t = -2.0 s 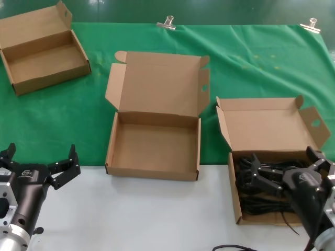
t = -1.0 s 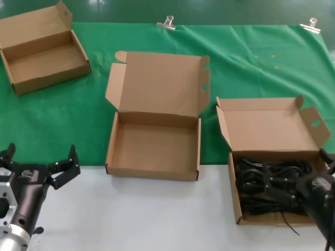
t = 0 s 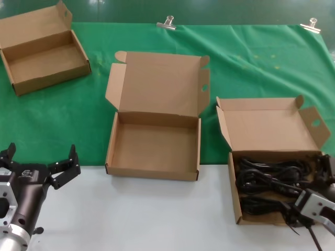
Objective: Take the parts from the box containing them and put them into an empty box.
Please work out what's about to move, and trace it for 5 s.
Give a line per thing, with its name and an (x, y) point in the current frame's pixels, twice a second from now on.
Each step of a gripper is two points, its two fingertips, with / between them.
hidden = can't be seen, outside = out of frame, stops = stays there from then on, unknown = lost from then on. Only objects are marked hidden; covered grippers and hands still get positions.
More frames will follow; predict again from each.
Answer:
coiled black power cable: (274, 182) (274, 182) (274, 182) (273, 179) (274, 175) (269, 159) (217, 136) (190, 132) (172, 133) (157, 136) (154, 144)
robot's right gripper: (282, 197)/(309, 153) (278, 190)/(300, 146) (273, 188)/(292, 148) (271, 181)/(283, 153) (272, 175)/(277, 163) (269, 162)/(273, 155) (218, 132)/(221, 125) (171, 129)/(173, 122) (166, 135)/(167, 128) (162, 134)/(165, 119) (173, 136)/(181, 107)

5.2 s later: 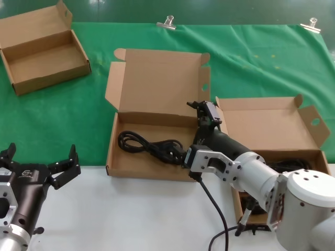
robot's right gripper: (177, 140)/(189, 105) (169, 142)/(195, 98) (172, 136)/(211, 98) (189, 133)/(236, 105) (218, 139)/(270, 121) (253, 153)/(307, 145) (257, 155)/(311, 148) stops

